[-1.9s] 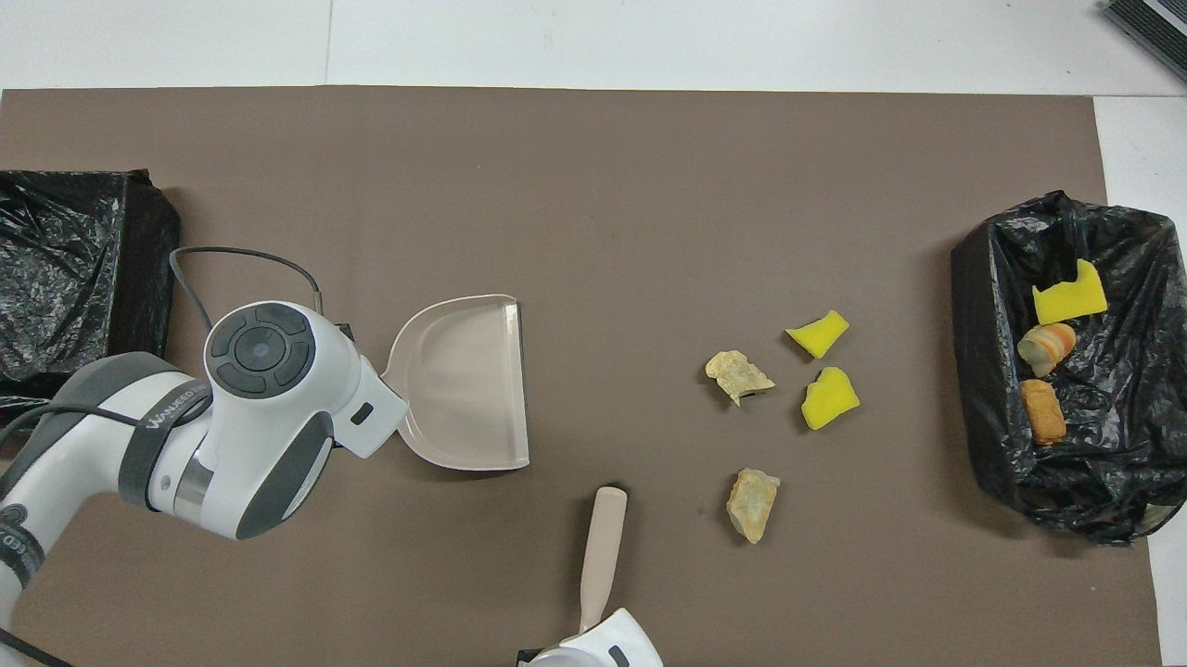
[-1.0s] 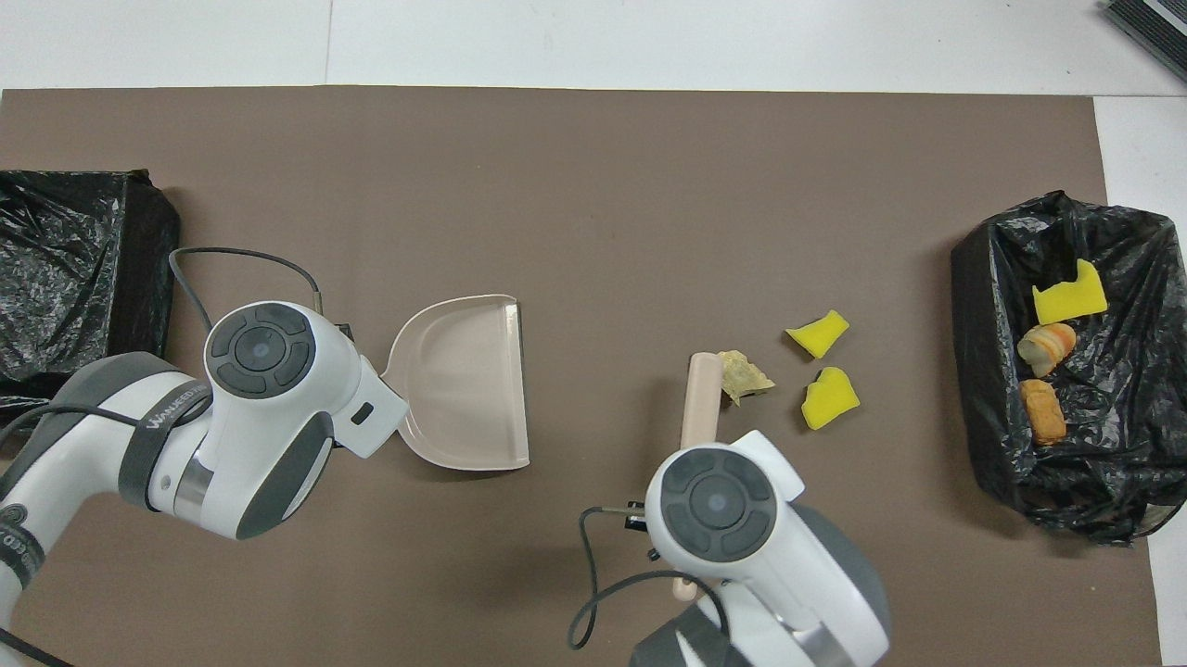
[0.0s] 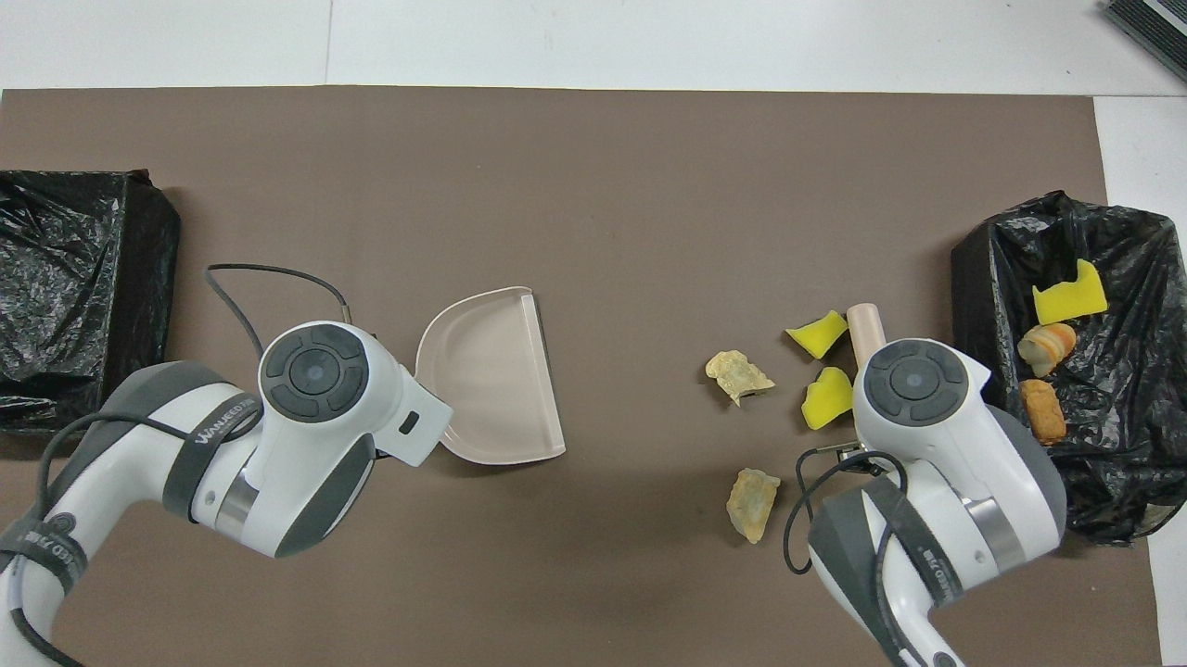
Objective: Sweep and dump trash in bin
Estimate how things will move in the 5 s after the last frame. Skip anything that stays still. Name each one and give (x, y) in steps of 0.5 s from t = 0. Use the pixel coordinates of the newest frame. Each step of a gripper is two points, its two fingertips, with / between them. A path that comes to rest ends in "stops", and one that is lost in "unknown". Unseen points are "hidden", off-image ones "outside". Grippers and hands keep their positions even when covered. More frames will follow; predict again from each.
beige dustpan: (471, 382) (540, 399) (578, 421) (576, 422) (575, 422) (574, 422) (571, 423) (571, 440) (573, 464) (572, 470) (562, 452)
beige hand brush: (879, 411) (828, 421) (756, 440) (680, 456) (721, 462) (821, 474) (844, 538) (782, 529) (704, 495) (639, 493) (655, 484)
small yellow sponge piece: (818, 333) (775, 351) (705, 370) (615, 388) (598, 397) (608, 378) (607, 379) (613, 399) (602, 432) (565, 449) (548, 430)
large yellow sponge piece: (829, 396) (783, 403) (711, 419) (626, 443) (610, 464) (609, 465) (606, 466) (604, 486) (605, 512) (604, 520) (594, 506)
ragged bread piece: (738, 376) (732, 376) (669, 391) (589, 418) (568, 432) (571, 425) (569, 423) (573, 439) (581, 469) (579, 492) (563, 474)
bread chunk with striped crust: (751, 504) (751, 504) (751, 504) hidden hidden (751, 504) (751, 504) (734, 486) (672, 459) (604, 460) (591, 446)
robot's left gripper: (385, 409)/(381, 386) (462, 441)/(454, 419) (499, 465)/(491, 443) (496, 467)/(488, 445) (496, 467)/(488, 445) (494, 466)/(486, 443) (491, 464)/(484, 442) (486, 470)/(480, 448) (490, 500)/(486, 476) (491, 502)/(487, 478) (479, 476)/(477, 453)
robot's right gripper: (908, 458)/(886, 461) (860, 470)/(840, 474) (777, 494)/(757, 497) (687, 523)/(669, 529) (750, 513)/(733, 522) (860, 527)/(841, 532) (874, 618)/(853, 618) (790, 619)/(769, 616) (710, 542)/(690, 539) (666, 559)/(648, 565) (680, 550)/(663, 557)

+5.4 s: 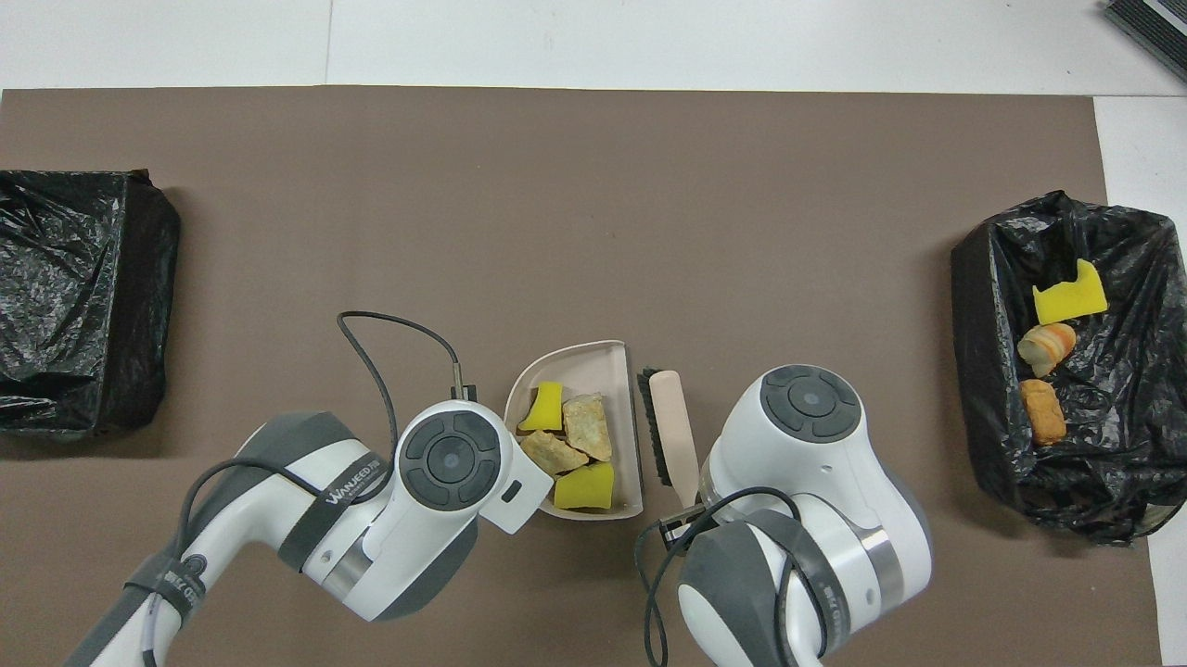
beige dustpan: (555, 434) (505, 372) (343, 322) (183, 295) (73, 290) (4, 296) (4, 310) hidden hidden hidden (81, 303)
beige hand brush: (681, 471) (710, 460) (653, 517) (613, 558) (602, 570) (598, 574) (586, 578) (578, 580) stops
small yellow sponge piece: (542, 408) (494, 344) (337, 291) (184, 264) (115, 261) hidden hidden (20, 265) (24, 271) (24, 272) hidden
large yellow sponge piece: (584, 487) (537, 431) (378, 387) (232, 363) (119, 360) (32, 361) hidden (9, 393) stops
ragged bread piece: (553, 452) (500, 394) (339, 346) (188, 323) (80, 321) (4, 324) hidden (13, 328) (11, 328) (11, 328) hidden
bread chunk with striped crust: (588, 426) (542, 366) (387, 317) (235, 290) (119, 286) (30, 287) hidden (61, 308) (61, 308) (61, 308) hidden
robot's left gripper: (472, 455)/(470, 431) (413, 391)/(411, 365) (233, 339)/(232, 311) (62, 322)/(58, 293) outside outside outside outside outside outside outside
robot's right gripper: (711, 543)/(692, 549) (731, 532)/(710, 534) (675, 587)/(654, 589) (626, 642)/(606, 643) (626, 655)/(606, 657) (627, 657)/(607, 659) (607, 663)/(586, 665) outside (608, 655)/(535, 662) (659, 544)/(584, 538) (800, 427)/(724, 424)

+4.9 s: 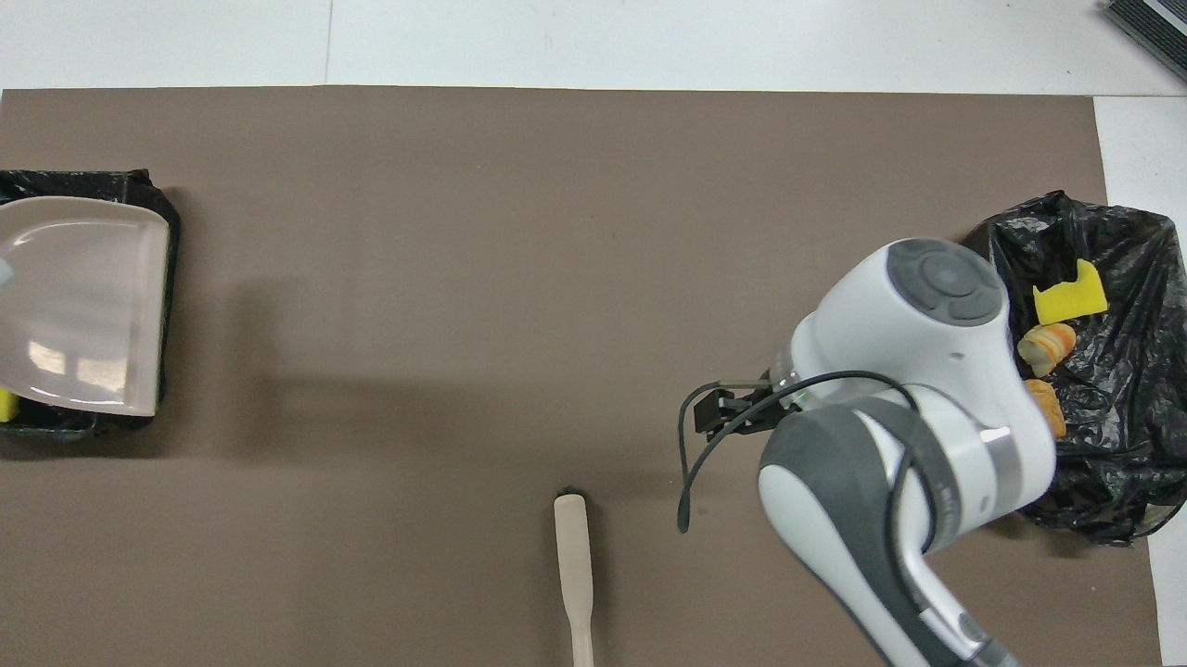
beige dustpan: (52, 302) (300, 315) (489, 320) (553, 293) (568, 291) (575, 301) stops
robot's left gripper: outside (173, 332)/(169, 304) (402, 378)/(388, 357) (513, 370)/(492, 359) (568, 369)/(545, 366) (575, 371)/(553, 368) (549, 355)/(476, 352) (410, 340)/(330, 340) (268, 358)/(179, 350) (156, 349)/(43, 342) (110, 317)/outside
robot's right gripper: (785, 437)/(709, 435) (915, 365)/(838, 352) (1023, 328)/(935, 311) (1083, 328)/(986, 315) (1121, 319)/(1021, 304) (1111, 333)/(1010, 314) stops

